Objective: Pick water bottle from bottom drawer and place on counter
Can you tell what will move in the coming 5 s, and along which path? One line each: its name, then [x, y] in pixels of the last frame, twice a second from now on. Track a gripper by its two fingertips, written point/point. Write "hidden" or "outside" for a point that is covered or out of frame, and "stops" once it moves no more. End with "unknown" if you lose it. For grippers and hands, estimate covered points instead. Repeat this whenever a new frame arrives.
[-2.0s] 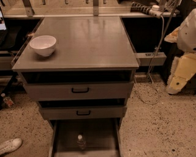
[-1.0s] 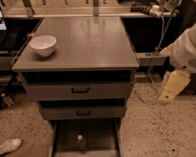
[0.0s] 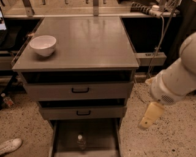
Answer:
robot gripper: [141, 128]/[146, 82] [131, 131]/[137, 89] [121, 134]/[128, 97] [117, 137]/[125, 102] [113, 139]/[122, 107] [110, 141]/[119, 112] [106, 144]/[116, 118] [104, 146]/[114, 122] [104, 147]/[113, 123] [97, 148]/[106, 124] [94, 150]/[101, 126]

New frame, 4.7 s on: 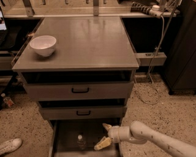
robot gripper: [95, 148]/[103, 124] [93, 150]/[100, 126] [90, 152]/[98, 129] [87, 150]/[96, 127] [86, 148]/[94, 126] [84, 149]/[94, 127] [79, 151]/[90, 128] [75, 152]/[86, 128] [74, 151]/[85, 128] [74, 148]/[82, 130] [73, 144]/[79, 132]

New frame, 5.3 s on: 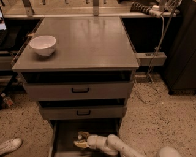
clear plastic water bottle: [81, 142] [81, 142] [82, 142] [83, 141] [84, 137] [85, 132] [86, 128] [88, 125] [91, 119] [94, 113] [97, 108]
robot gripper: [74, 142]/[78, 133] [75, 141]/[78, 134] [75, 140]/[78, 134] [76, 139]/[79, 132] [77, 134]/[81, 128] [78, 129]/[82, 122] [79, 125]/[83, 118] [80, 121]/[85, 114] [83, 115]/[88, 108] [85, 110]/[91, 102] [88, 104]/[94, 96]

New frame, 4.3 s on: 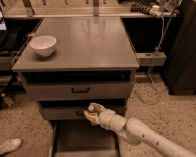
clear plastic water bottle: [93, 115] [96, 110] [99, 104] [102, 101] [104, 97] [109, 87] [112, 79] [115, 70] [119, 52] [121, 38] [119, 33]
robot gripper: [84, 111]/[90, 104] [87, 106]/[93, 98] [90, 101]/[96, 92] [92, 97]/[98, 89] [93, 92]/[101, 84] [98, 82]/[105, 73] [100, 75]/[109, 65] [103, 65]/[112, 55] [106, 48]/[117, 36] [108, 33]/[120, 20] [106, 28]/[118, 15]

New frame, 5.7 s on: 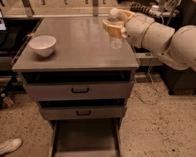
clear plastic water bottle: [115, 29] [114, 31] [114, 34] [114, 34] [114, 33] [114, 35] [113, 38] [111, 39] stops
robot gripper: [104, 22]/[115, 10] [103, 24]/[113, 13] [103, 28]/[113, 17] [103, 27]/[113, 17] [105, 25]/[114, 17] [105, 25]/[114, 19] [105, 29]/[113, 23] [103, 30]/[111, 24] stops

